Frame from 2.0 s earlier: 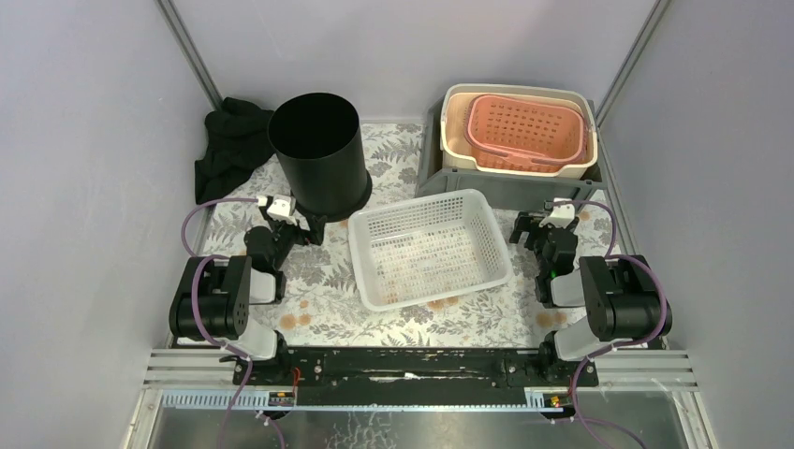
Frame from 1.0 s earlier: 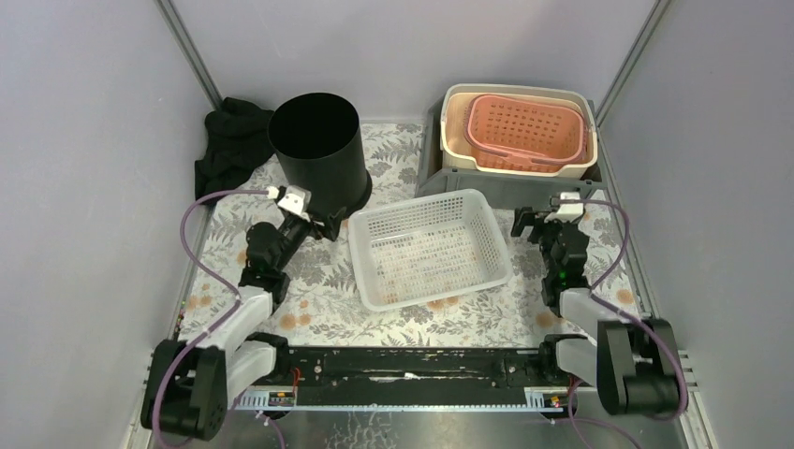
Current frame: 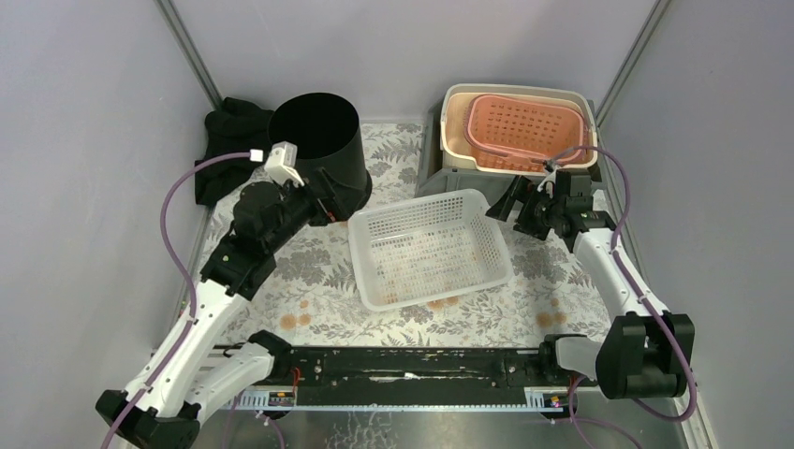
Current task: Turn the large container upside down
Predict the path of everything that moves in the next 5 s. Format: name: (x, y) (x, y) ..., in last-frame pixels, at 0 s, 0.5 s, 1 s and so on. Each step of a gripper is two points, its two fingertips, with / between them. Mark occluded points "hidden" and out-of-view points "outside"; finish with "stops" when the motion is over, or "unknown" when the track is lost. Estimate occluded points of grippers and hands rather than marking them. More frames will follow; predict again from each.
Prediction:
white perforated basket: (429, 249) (429, 249) (429, 249) (429, 249) (429, 249) (429, 249) (425, 245) (425, 239) (439, 230) (452, 221) (458, 218)
grey crate: (511, 156) (511, 156) (510, 150) (502, 134) stops
cream tub: (519, 135) (519, 135) (517, 129) (507, 112) stops
pink perforated basket: (525, 133) (525, 133) (525, 127) (513, 109) (509, 108) stops
robot's left gripper: (335, 194)/(363, 190) (336, 220)/(365, 209) (338, 226)/(367, 215) (338, 226)/(367, 215) (338, 228)/(367, 217) (341, 230)/(370, 220) (345, 235)/(374, 225) (348, 237)/(377, 228) (352, 240)/(382, 232) (391, 235)/(424, 233) (427, 242)/(462, 243)
robot's right gripper: (488, 213)/(513, 226) (498, 217)/(524, 232) (513, 196)/(530, 211) (499, 167)/(512, 180) (492, 178)/(512, 188) (489, 216)/(504, 221) (479, 234)/(492, 236) (486, 231)/(492, 232) (500, 203)/(506, 203) (502, 192)/(509, 192) (500, 182)/(507, 181)

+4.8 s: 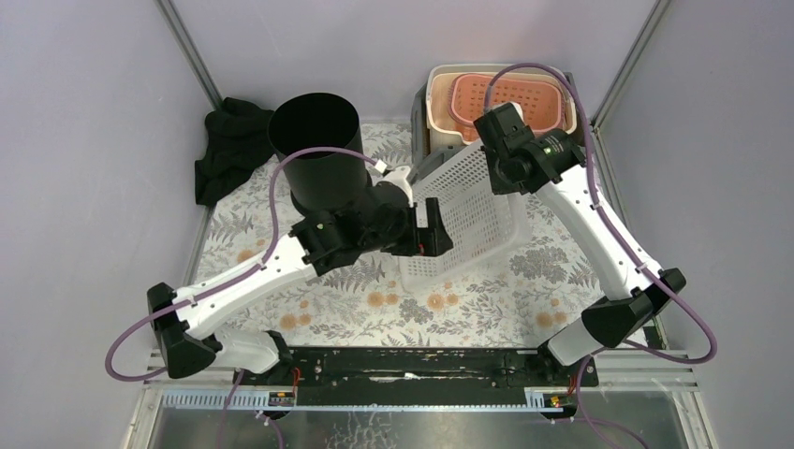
white perforated basket: (459, 218) (457, 217) (449, 221) (430, 241) (416, 256) (412, 259) (410, 262) (414, 262) (411, 271) (394, 265) (385, 260)
robot's left gripper: (414, 241)/(450, 241) (451, 242)/(480, 239) (463, 251)/(495, 260) (436, 252)/(467, 274) (440, 279)/(466, 306) (442, 304)/(457, 321) (442, 303)/(457, 320) (450, 288)/(466, 301) (448, 271)/(464, 281) (432, 281)/(448, 291) (419, 281)/(448, 301)
robot's right gripper: (504, 185)/(511, 184) (496, 183)/(503, 181) (490, 188)/(497, 187) (469, 203)/(475, 201) (455, 211)/(461, 209) (448, 213)/(453, 211) (444, 215)/(452, 212) (428, 211)/(463, 200) (471, 174)/(510, 171) (478, 201)/(517, 199) (484, 214)/(522, 213)

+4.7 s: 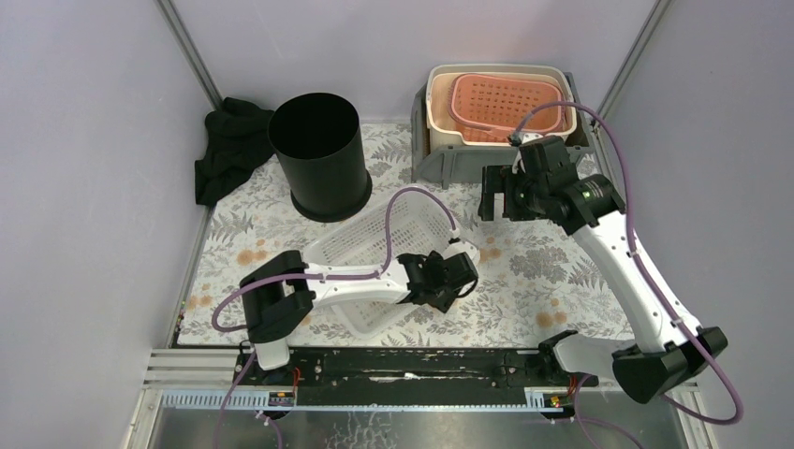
white perforated basket: (386, 262) (385, 258) (385, 255) (385, 253) (383, 250) (389, 253) (421, 256) (446, 250) (455, 236) (447, 233) (446, 247)
robot's left gripper: (425, 285)/(442, 297) (415, 280)/(444, 301) (413, 275)/(443, 299) (399, 279)/(426, 302) (408, 288)/(412, 292) (421, 285)/(424, 288) (461, 265)/(465, 266) (470, 244)/(474, 244) (467, 224)/(469, 223) (447, 214)/(448, 212) (436, 223)/(435, 221)
robot's right gripper: (481, 211)/(519, 209) (485, 214)/(524, 213) (489, 212)/(527, 212) (483, 218)/(520, 218) (482, 224)/(516, 223) (486, 223)/(520, 223) (510, 199)/(548, 200) (515, 201)/(555, 202) (517, 196)/(557, 196) (517, 196)/(556, 196) (512, 199)/(550, 199)

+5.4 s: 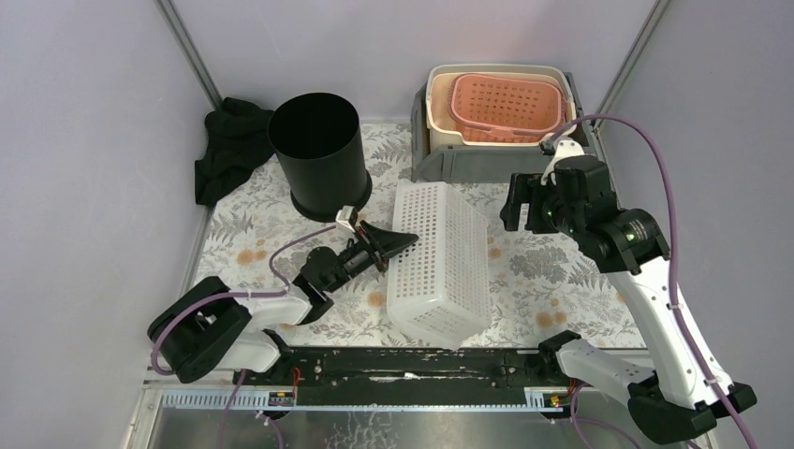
white perforated basket: (439, 262) (432, 267) (429, 267) (428, 268) (427, 268) (427, 268) (433, 274) (438, 284) (438, 284) (422, 281) (401, 269)
robot's left gripper: (418, 236)/(416, 231) (408, 243)/(408, 233) (405, 246)/(407, 236) (400, 248)/(404, 238) (396, 248)/(402, 239) (394, 248)/(401, 239) (382, 259)/(395, 249) (374, 277)/(390, 267) (375, 271)/(390, 261) (371, 250)/(386, 238) (359, 235)/(375, 222)
robot's right gripper: (502, 212)/(539, 211) (496, 221)/(531, 220) (491, 231)/(525, 229) (486, 237)/(519, 236) (481, 241)/(514, 239) (475, 243)/(507, 243) (468, 249)/(501, 250) (466, 254)/(499, 255) (461, 262)/(487, 265) (442, 257)/(461, 262) (424, 252)/(443, 256)

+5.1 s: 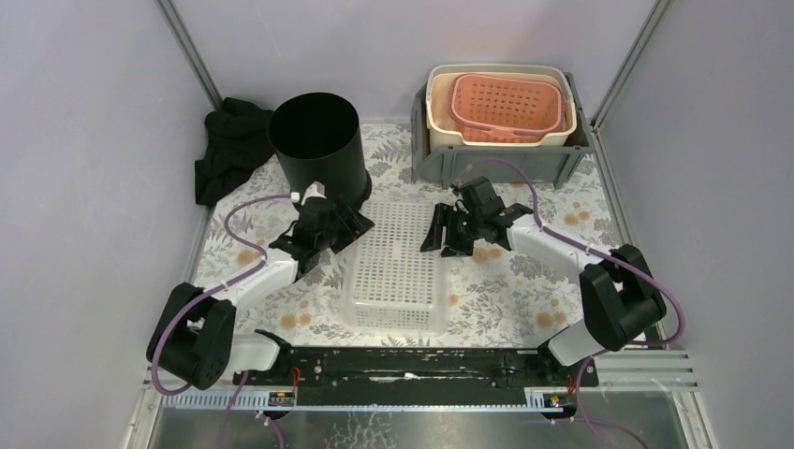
large black bucket: (320, 156) (318, 154) (319, 154) (319, 154) (318, 155) (316, 156) (315, 158) (314, 165) (315, 167) (321, 168) (320, 175)
robot's left gripper: (356, 234)/(373, 221) (337, 192)/(363, 172) (307, 172)/(335, 147) (278, 182)/(300, 152) (280, 189)/(297, 157) (281, 197)/(297, 166) (285, 210)/(301, 180) (286, 239)/(304, 211) (285, 239)/(304, 213) (292, 216)/(296, 210) (291, 209)/(291, 209)
robot's right gripper: (421, 249)/(440, 253) (418, 246)/(446, 250) (433, 254)/(463, 254) (437, 264)/(467, 264) (439, 269)/(469, 269) (436, 262)/(466, 262) (434, 258)/(463, 257) (415, 228)/(444, 229) (385, 193)/(413, 197) (388, 200)/(416, 203) (397, 205)/(424, 208)

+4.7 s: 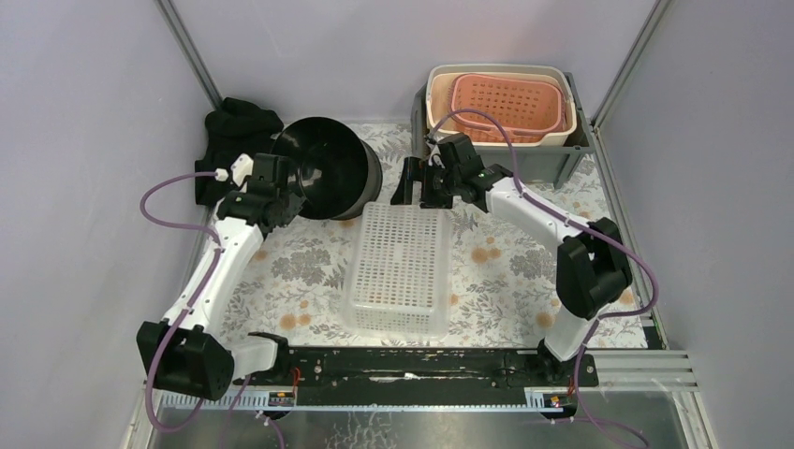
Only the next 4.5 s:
white perforated basket: (397, 268) (398, 269) (399, 272) (399, 272) (399, 272) (393, 272) (364, 267) (349, 267) stops
large black bucket: (325, 169) (316, 180) (307, 197) (298, 213) (288, 210) (289, 200) (293, 193) (302, 188) (319, 171) (331, 148)
robot's left gripper: (293, 207)/(293, 207) (284, 218)/(284, 218) (269, 237)/(269, 237) (259, 255)/(259, 255) (249, 254)/(249, 254) (249, 241)/(249, 241) (252, 236)/(252, 236) (257, 232)/(257, 232) (271, 216)/(271, 216) (283, 197)/(283, 197)
robot's right gripper: (393, 202)/(420, 205) (401, 211)/(430, 212) (408, 218)/(436, 218) (420, 227)/(451, 226) (432, 251)/(463, 252) (418, 252)/(445, 255) (384, 238)/(406, 246) (368, 224)/(391, 233) (394, 252)/(419, 252) (407, 328)/(421, 317)

